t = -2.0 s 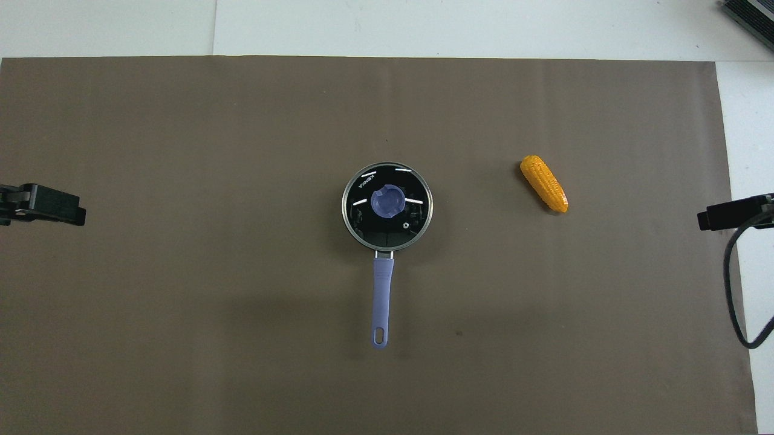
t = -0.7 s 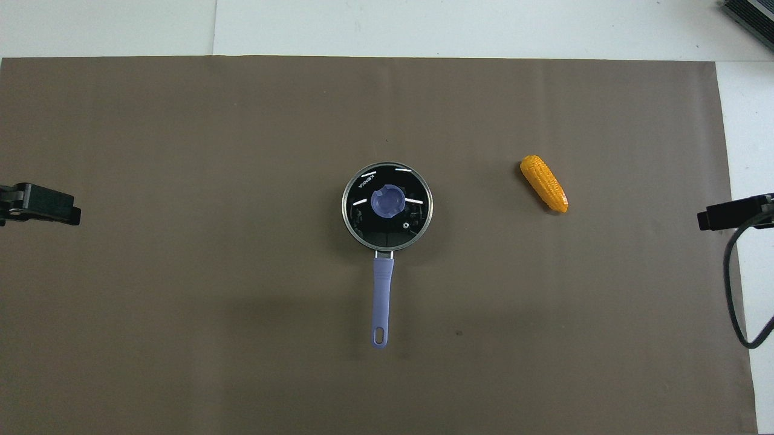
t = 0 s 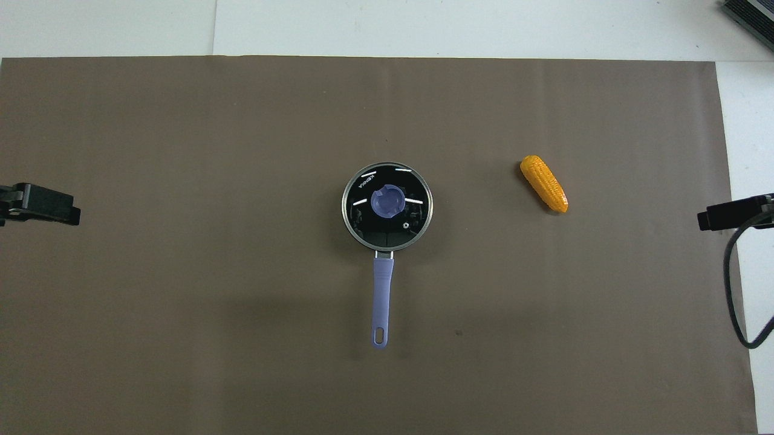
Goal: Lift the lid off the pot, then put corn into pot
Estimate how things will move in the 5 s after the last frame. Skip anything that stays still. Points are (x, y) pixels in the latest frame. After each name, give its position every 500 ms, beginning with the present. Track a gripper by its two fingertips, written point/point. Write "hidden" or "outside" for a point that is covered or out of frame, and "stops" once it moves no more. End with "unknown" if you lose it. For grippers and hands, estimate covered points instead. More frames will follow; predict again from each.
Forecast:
yellow corn cob: (544, 184) (544, 184) (544, 184) (544, 184) (544, 184) (544, 184) (544, 184) (544, 184) (543, 183) (546, 173) (551, 167)
robot's left gripper: (69, 216)/outside (71, 218)/outside (83, 220)/(12, 220) (97, 221)/(28, 219) (177, 235)/(111, 225) (254, 235)/(192, 223) (306, 236)/(247, 223) (364, 234)/(311, 223) (401, 221)/(352, 213) (412, 207)/(365, 202) (409, 201)/(363, 197)
robot's right gripper: outside/(706, 221) outside/(706, 222) (773, 215)/(705, 223) outside/(706, 222) (753, 208)/(689, 218) (645, 164)/(598, 184) (569, 146)/(532, 169) (556, 154)/(523, 178) (546, 166)/(527, 180) (540, 160)/(526, 169) (554, 151)/(539, 159)

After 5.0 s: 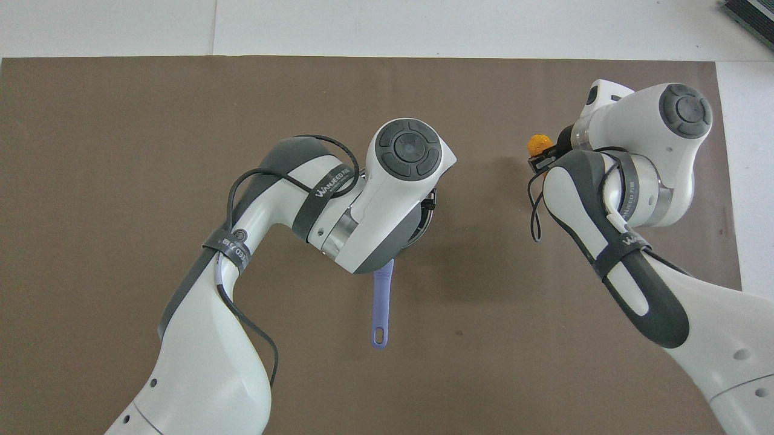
glass lid with blue knob: (387, 207) (387, 207) (385, 203) (374, 194) (365, 188) (271, 170) (180, 183) (147, 206) (120, 225) (124, 238) (128, 242)
yellow corn cob: (551, 167) (583, 173) (617, 181) (632, 184) (635, 185) (550, 200) (421, 207) hidden hidden hidden hidden
robot's left gripper: (409, 201)/(363, 197) (402, 201)/(370, 199) (400, 197)/(368, 196) (383, 181)/(348, 181) (307, 165)/(269, 161) (233, 163)/(196, 156) (173, 185)/(138, 176) (141, 210)/(109, 201) (117, 225)/(87, 214) (128, 241)/(100, 230) (128, 239)/(86, 223)
robot's right gripper: (555, 151)/(540, 159) (582, 158)/(565, 166) (611, 166)/(593, 174) (633, 168)/(613, 176) (586, 177)/(564, 182) (488, 192)/(466, 193) (423, 191)/(401, 191) (394, 188)/(374, 188) (388, 193)/(369, 193) (385, 199)/(367, 199) (390, 203)/(372, 205)

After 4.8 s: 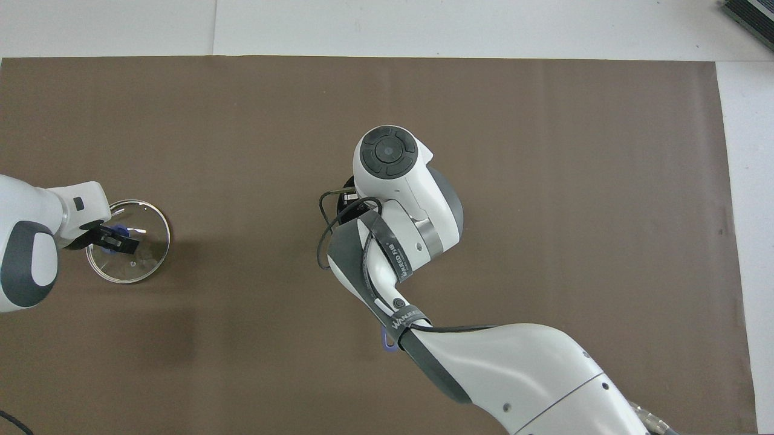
robot's left gripper: (130, 242)/(95, 229) (120, 224)/(77, 207) (115, 207)/(69, 189) (123, 182)/(69, 169) (152, 185)/(93, 175) (86, 208)/(20, 204) (64, 228)/outside (66, 229)/outside (71, 219)/(0, 214) stops
robot's right gripper: (389, 204)/(371, 205) (389, 203)/(370, 204) (396, 195)/(352, 197) (445, 160)/(394, 158) (518, 158)/(461, 161) (551, 219)/(496, 230) (600, 243)/(547, 257) (676, 245)/(623, 254) (719, 247)/(663, 255) (771, 213)/(704, 220) (772, 238)/(697, 236)

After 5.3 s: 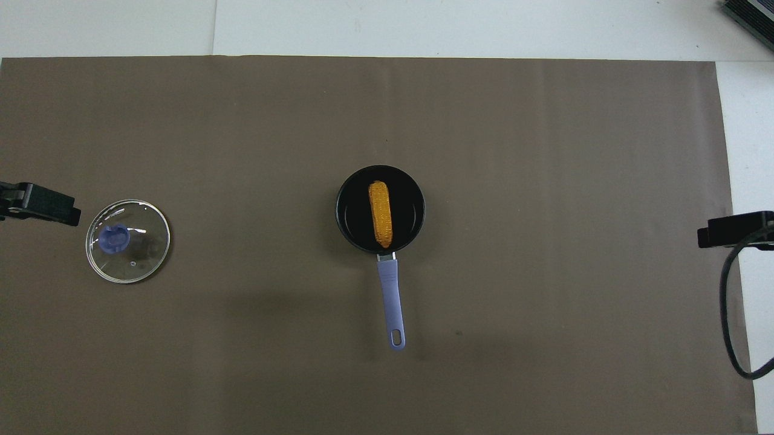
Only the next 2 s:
robot's right gripper: outside/(706, 238) outside/(698, 239) outside/(697, 241) outside/(721, 239) outside/(721, 241)

